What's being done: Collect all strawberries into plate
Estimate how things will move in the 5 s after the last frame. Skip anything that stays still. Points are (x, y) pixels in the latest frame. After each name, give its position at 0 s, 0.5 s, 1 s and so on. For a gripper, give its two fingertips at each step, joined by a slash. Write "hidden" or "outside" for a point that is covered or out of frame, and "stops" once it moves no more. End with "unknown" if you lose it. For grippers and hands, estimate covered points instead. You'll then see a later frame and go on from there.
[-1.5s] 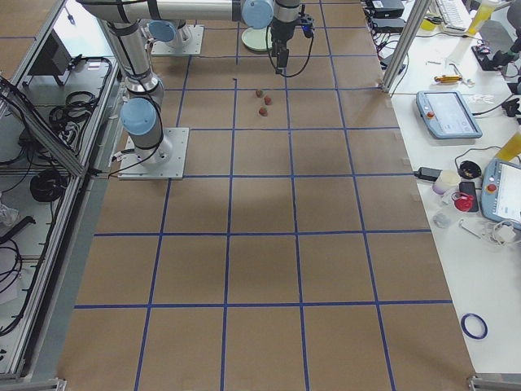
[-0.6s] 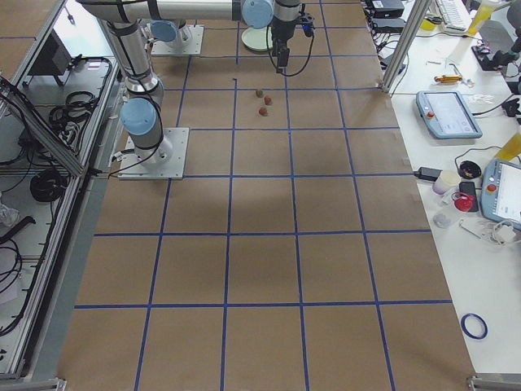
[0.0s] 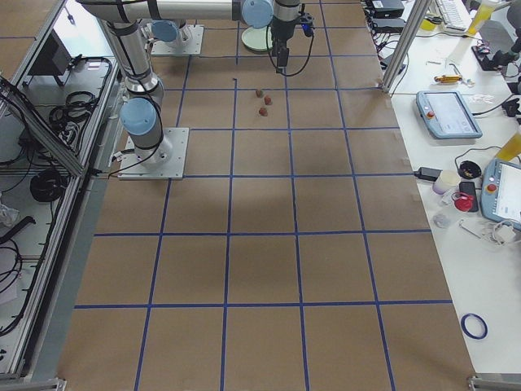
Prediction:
small red strawberry: (263, 112) (263, 112) (263, 112) (263, 112) (263, 112) (263, 112) (263, 112) (263, 112) (271, 101) (281, 88) (277, 83)
robot's right gripper: (275, 57)/(279, 72) (274, 58)/(278, 74) (273, 62)/(278, 77) (275, 72)/(279, 88) (270, 93)/(274, 108) (262, 100)/(265, 114) (259, 103)/(261, 117) (260, 106)/(262, 118) (263, 110)/(263, 115) (276, 94)/(277, 99) (275, 65)/(277, 70)

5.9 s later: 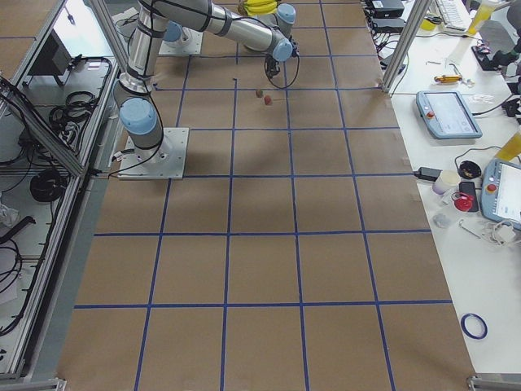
robot's left gripper: outside/(279, 2) outside/(279, 3) outside/(279, 2) outside/(276, 5) outside/(276, 6) outside/(275, 7) stops
robot's right gripper: (267, 73)/(269, 78) (267, 63)/(272, 75) (276, 61)/(281, 74) (279, 69)/(283, 82) (274, 81)/(276, 94) (272, 86)/(271, 98) (272, 89)/(268, 100) (273, 92)/(266, 102) (272, 94)/(264, 104) (268, 96)/(261, 104) (267, 98)/(264, 101)

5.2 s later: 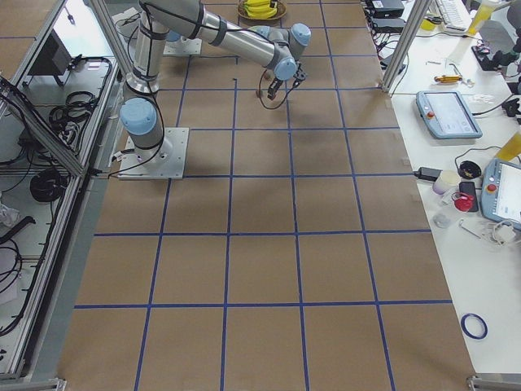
small red strawberry: (270, 96) (274, 77) (274, 67) (267, 72) (260, 77) (257, 79) stops
robot's right gripper: (273, 93)/(270, 97) (281, 74)/(278, 78) (275, 62)/(274, 67) (266, 72)/(266, 77) (257, 75)/(258, 80) (254, 73)/(254, 78) (253, 75)/(254, 80) (254, 70)/(256, 82) (260, 62)/(263, 76) (262, 74)/(270, 86) (256, 82)/(264, 94)

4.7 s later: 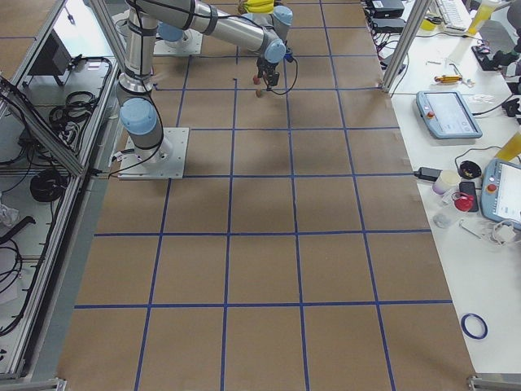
small red strawberry: (259, 93) (259, 93) (260, 89) (264, 78) (267, 66) (269, 59) (266, 60) (263, 60) (262, 62) stops
robot's right gripper: (259, 78)/(268, 90) (255, 85)/(263, 97) (255, 89)/(261, 99) (257, 92)/(260, 96) (271, 71)/(274, 75) (264, 57)/(267, 61) (260, 57)/(263, 61) (259, 61)/(262, 65) (259, 61)/(263, 67) (259, 50)/(267, 62) (262, 46)/(270, 59)

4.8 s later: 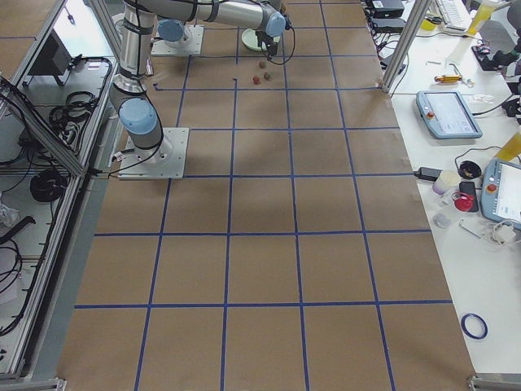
small red strawberry: (262, 65) (262, 65) (262, 65) (262, 65) (262, 65) (262, 65) (262, 65) (262, 65) (262, 65) (263, 63) (269, 55)
robot's left gripper: outside/(275, 7) outside/(276, 7) outside/(277, 6) (276, 1)/(278, 12) (273, 11)/(276, 23) (268, 29)/(269, 40) (268, 45)/(268, 55) (266, 56)/(264, 65) (262, 59)/(260, 67) (261, 61)/(260, 67) (266, 57)/(265, 60)
robot's right gripper: (260, 47)/(269, 59) (264, 47)/(272, 59) (271, 47)/(276, 61) (276, 50)/(279, 64) (279, 55)/(282, 70) stops

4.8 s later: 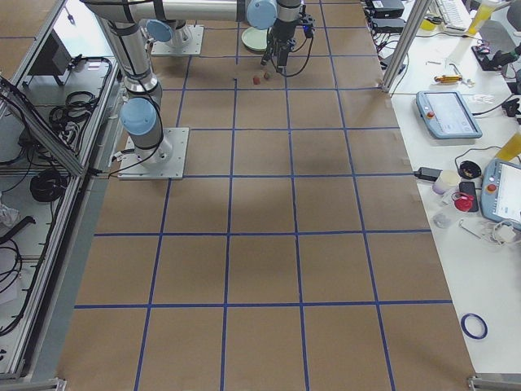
small red strawberry: (264, 62) (273, 51) hidden hidden hidden hidden (265, 33) stops
robot's left gripper: (263, 61)/(262, 64) (272, 39)/(271, 43) (270, 18)/(268, 22) (265, 21)/(264, 24) (265, 26)/(264, 30) (273, 17)/(269, 28) (276, 26)/(276, 37) (275, 44)/(277, 54) (271, 60)/(275, 70) (270, 67)/(274, 77) (268, 69)/(272, 80)

